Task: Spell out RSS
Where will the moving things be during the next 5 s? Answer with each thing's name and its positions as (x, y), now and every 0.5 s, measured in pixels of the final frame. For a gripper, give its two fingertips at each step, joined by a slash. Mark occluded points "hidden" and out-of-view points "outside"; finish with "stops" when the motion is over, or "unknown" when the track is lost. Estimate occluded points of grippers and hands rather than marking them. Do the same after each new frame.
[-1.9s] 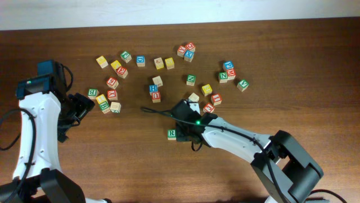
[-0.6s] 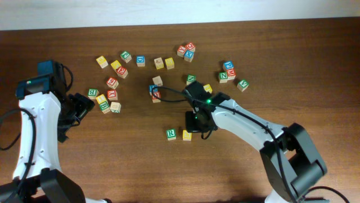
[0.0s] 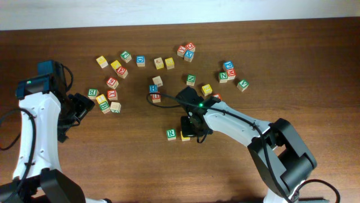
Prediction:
right gripper: (190, 134)/(194, 134) (186, 127)/(190, 127) (166, 126)/(170, 125) (156, 136)/(160, 135) (159, 135)/(163, 134) (162, 135)/(166, 134) (164, 134)/(168, 134) (166, 134)/(170, 133) (166, 127)/(170, 126) (170, 123)/(174, 123) (176, 126)/(180, 126)

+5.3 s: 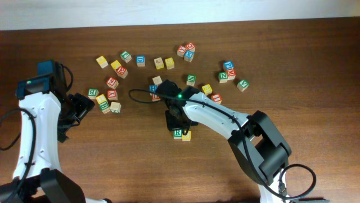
right gripper: (177, 127)/(181, 127) (176, 128)/(180, 127) (175, 128)/(179, 128) (175, 106)/(181, 105) (175, 68)/(185, 67) (166, 55)/(179, 54) (166, 64)/(179, 63) (166, 67)/(178, 66) (167, 68)/(177, 67) (170, 66)/(180, 65) (177, 60)/(188, 58)

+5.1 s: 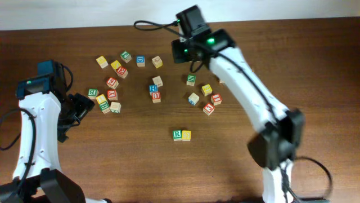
yellow S block: hidden hidden (211, 121) hidden hidden hidden hidden hidden (197, 135) stops
right gripper: (179, 59)/(190, 57) (217, 92)/(231, 90) (206, 120)/(217, 119) (200, 126)/(212, 125) (195, 131)/(206, 131) (192, 136)/(203, 136) (198, 135)/(206, 135) (203, 134)/(210, 134) (207, 134)/(212, 134) (203, 135)/(208, 135) (214, 126)/(219, 126)

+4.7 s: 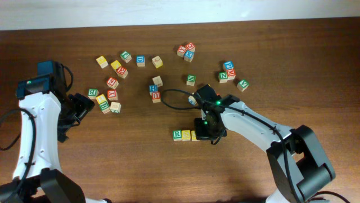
left gripper: (90, 105)/(65, 139) (90, 105)/(65, 139) (93, 105)/(70, 137) (114, 107)/(92, 133) (146, 120)/(138, 123) (157, 132)/(151, 134) (161, 133)/(156, 134) (167, 135)/(163, 137) (171, 136)/(168, 138) stops
right gripper: (202, 136)/(206, 136) (223, 120)/(228, 120) (238, 119)/(244, 119) (245, 117)/(251, 117) (235, 121)/(240, 121) (224, 129)/(228, 129) (219, 129)/(224, 129) (215, 131)/(220, 132) (212, 133)/(217, 134) (209, 134)/(213, 135) (205, 135)/(209, 136)

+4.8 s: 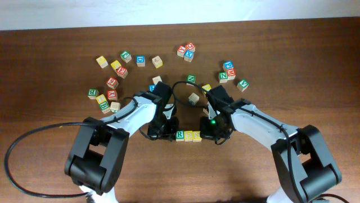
left gripper: (173, 136)/(169, 138) (173, 136)/(169, 138) (159, 134)/(156, 137) (145, 133)/(141, 135) (134, 133)/(130, 135) (134, 133)/(130, 135) (134, 133)/(130, 135) (134, 133)/(130, 135) (134, 133)/(130, 135) (134, 133)/(130, 135) (137, 133)/(133, 135)
right gripper: (205, 135)/(209, 136) (205, 135)/(209, 136) (202, 141)/(206, 142) (199, 146)/(204, 146) (199, 145)/(203, 145) (198, 144)/(202, 144) (197, 143)/(202, 143) (196, 143)/(201, 143) (195, 143)/(200, 143) (195, 143)/(199, 143) (199, 149)/(203, 149)

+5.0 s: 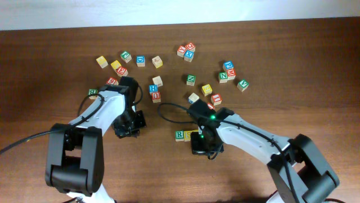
left gripper: (137, 133)/(133, 135) (151, 131)/(147, 133) (164, 129)/(160, 131) (177, 127)/(173, 129) (168, 124)/(164, 126) (160, 126)/(156, 128) (170, 136)/(167, 139) (172, 135)/(168, 137) (167, 135)/(164, 137) (160, 134)/(156, 136) (153, 133)/(149, 136)
right gripper: (199, 149)/(203, 149) (204, 143)/(209, 143) (209, 137)/(214, 137) (215, 131)/(219, 131) (213, 131)/(217, 132) (207, 133)/(211, 134) (203, 135)/(207, 135) (201, 135)/(206, 136) (203, 135)/(207, 136) (210, 134)/(214, 135) (217, 133)/(221, 134)

